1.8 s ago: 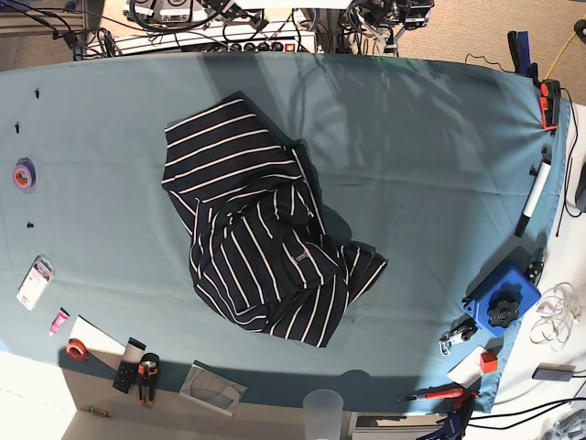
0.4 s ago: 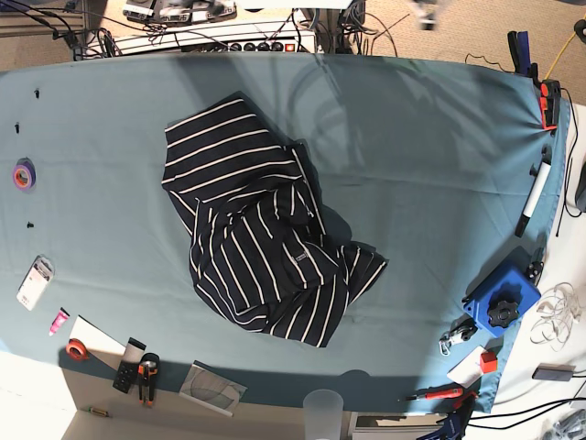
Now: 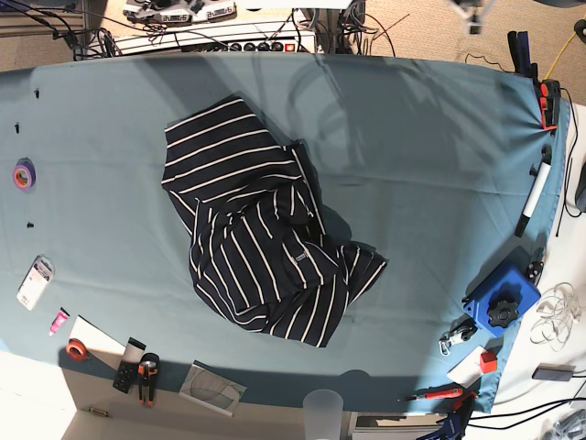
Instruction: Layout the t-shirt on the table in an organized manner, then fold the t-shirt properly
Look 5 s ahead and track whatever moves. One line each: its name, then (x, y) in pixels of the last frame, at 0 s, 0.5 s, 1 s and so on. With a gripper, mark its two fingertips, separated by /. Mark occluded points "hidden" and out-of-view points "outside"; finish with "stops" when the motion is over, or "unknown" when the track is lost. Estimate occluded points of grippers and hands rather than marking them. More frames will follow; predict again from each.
robot's left gripper: (454, 4)/(453, 4) (467, 12)/(466, 12) (476, 48)/(475, 48) (479, 104)/(478, 104) (498, 114)/(471, 109) (500, 118)/(473, 112) stops
robot's right gripper: outside (154, 24)/(154, 24) (151, 82)/(150, 82) (127, 120)/(126, 120) (177, 104)/(158, 113) (204, 106)/(189, 118) (232, 97)/(219, 112) (226, 124)/(226, 124) (212, 155)/(212, 155) (243, 109)/(225, 125) (249, 122)/(233, 136)

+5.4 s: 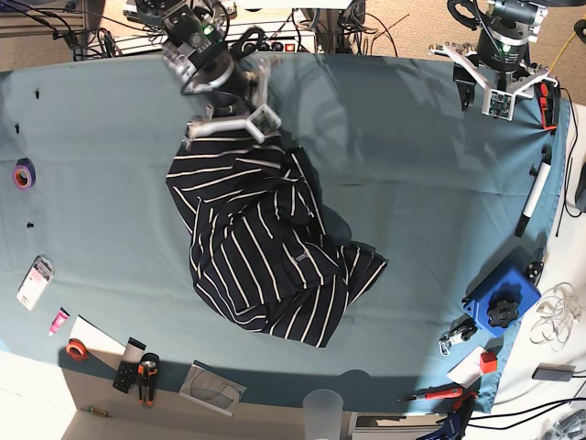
dark t-shirt with white stripes: (263, 237) (263, 237) (263, 237) (262, 237) (262, 240) (263, 247) (252, 244) (233, 236) stops
robot's left gripper: (499, 119)/(472, 114) (499, 119)/(472, 114) (499, 119)/(472, 114) (499, 119)/(472, 114) (499, 119)/(472, 114) (499, 119)/(472, 114) (474, 129)/(446, 121) (397, 176)/(376, 162) (333, 176)/(307, 156) (301, 170)/(273, 159) (299, 170)/(272, 164)
robot's right gripper: (254, 129)/(254, 130) (241, 153)/(241, 153) (268, 128)/(251, 143) (267, 124)/(251, 139) (233, 137)/(231, 139) (225, 176)/(224, 177) (98, 224)/(96, 224) (47, 192)/(46, 191) (54, 186)/(53, 185) stops

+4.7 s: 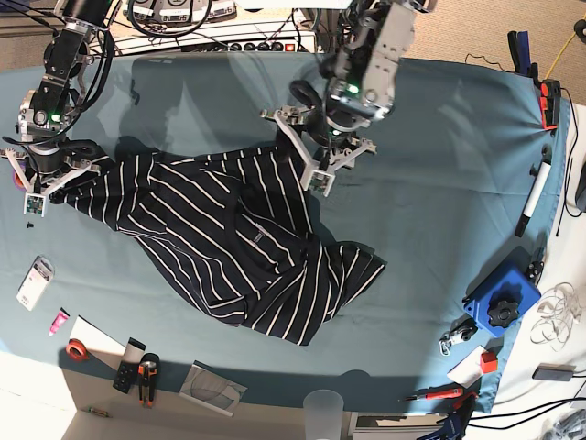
dark t-shirt with white stripes: (233, 236) (233, 237) (238, 240) (262, 247) (295, 242) stops
robot's left gripper: (312, 171)/(283, 163) (276, 164)/(261, 160) (290, 189)/(288, 189) (387, 222)/(386, 221) (429, 225)/(427, 224) (422, 223)/(420, 222) (422, 223)/(420, 222) (422, 223)/(420, 222) (421, 220)/(420, 219) (416, 219)/(415, 218) (416, 219)/(414, 218)
robot's right gripper: (56, 185)/(54, 185) (57, 185)/(55, 184) (82, 188)/(80, 188) (96, 227)/(94, 227) (88, 231)/(88, 231) (136, 232)/(136, 232) (179, 230)/(167, 236) (255, 243)/(244, 261) (260, 222)/(250, 240) (259, 222)/(250, 240) (241, 174)/(235, 194)

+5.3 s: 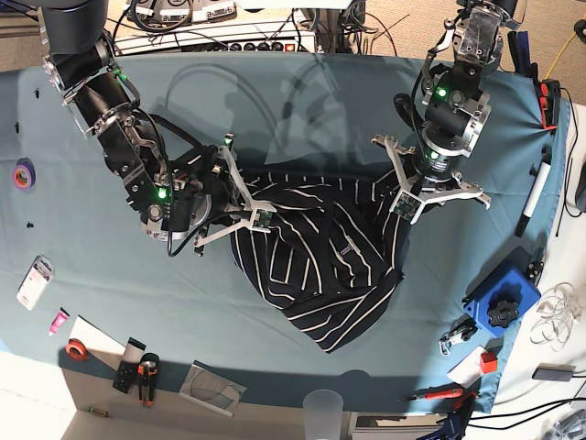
dark t-shirt with white stripes: (295, 242) (289, 245) (278, 254) (277, 261) (281, 264) (279, 264) (279, 264) (279, 264) (280, 264) (284, 267) (281, 278)
robot's left gripper: (416, 219)/(414, 218) (416, 218)/(414, 218) (421, 232)/(419, 231) (422, 236)/(420, 235) (421, 235)/(419, 235) (416, 233)/(415, 232) (416, 233)/(415, 232) (416, 233)/(415, 232) (416, 233)/(415, 232) (420, 235)/(411, 230) (434, 245)/(421, 238)
robot's right gripper: (235, 185)/(234, 188) (237, 258)/(235, 260) (163, 288)/(161, 289) (130, 338)/(128, 338) (147, 334)/(134, 334) (108, 259)/(99, 256) (130, 222)/(121, 217) (149, 226)/(139, 221) (171, 241)/(158, 237) (162, 235)/(161, 234) (114, 340)/(113, 340)

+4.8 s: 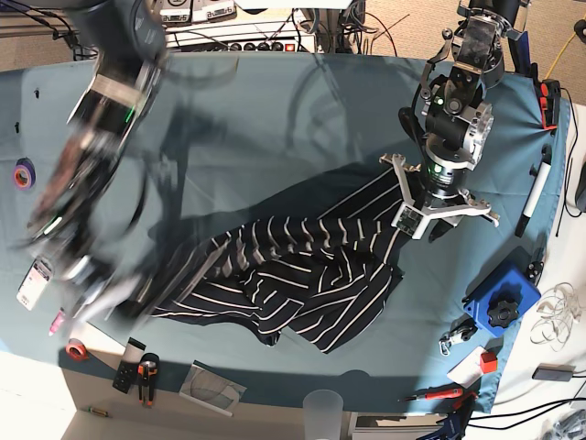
dark t-shirt with white stripes: (289, 270) (269, 280) (258, 276) (258, 276) (259, 279) (248, 297) (275, 303) (299, 258) (298, 218) (289, 206) (274, 245)
robot's left gripper: (434, 245)/(421, 238) (444, 239)/(420, 226) (416, 205)/(390, 186) (399, 197)/(376, 175) (384, 197)/(363, 175) (416, 232)/(414, 231) (534, 313)/(531, 313) (519, 226)/(516, 225) (482, 127)/(480, 126) (487, 86)/(485, 85) (477, 236)/(474, 235)
robot's right gripper: (141, 304)/(140, 304) (90, 357)/(89, 357) (61, 348)/(61, 348) (63, 346)/(62, 345) (66, 342)/(65, 341) (67, 342)/(66, 341) (72, 379)/(71, 379) (116, 275)/(115, 275) (109, 153)/(108, 153) (120, 120)/(119, 120) (70, 228)/(69, 228)

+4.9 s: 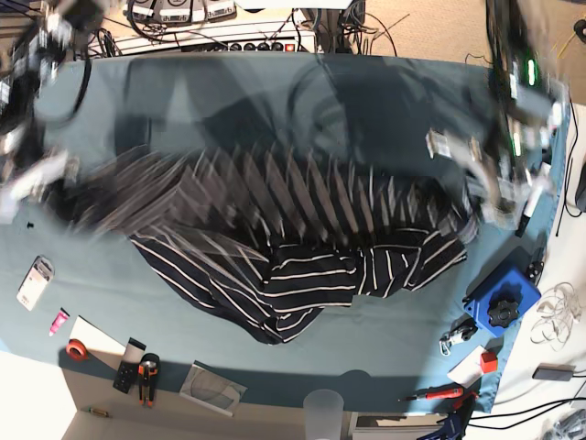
dark t-shirt with white stripes: (267, 229) (300, 310) (330, 399) (324, 371) (319, 342) (321, 307) (330, 272) (330, 254) (330, 236) (331, 233) (333, 253)
clear square plastic packet: (212, 388) (212, 388) hidden hidden hidden (206, 399) stops
robot's left gripper: (469, 214)/(467, 213) (493, 357)/(491, 356) outside outside (560, 379)/(559, 380) (547, 267)/(546, 267) (512, 194)/(510, 193) (522, 130)/(521, 130) (526, 112)/(525, 112) (535, 172)/(534, 172) (540, 202)/(538, 202)
robot's right gripper: (83, 198)/(82, 198) (102, 356)/(101, 356) outside outside (97, 399)/(96, 399) (119, 273)/(118, 273) (106, 187)/(105, 187) (104, 105)/(103, 106) (117, 78)/(116, 78) (102, 141)/(101, 141) (88, 175)/(87, 175)

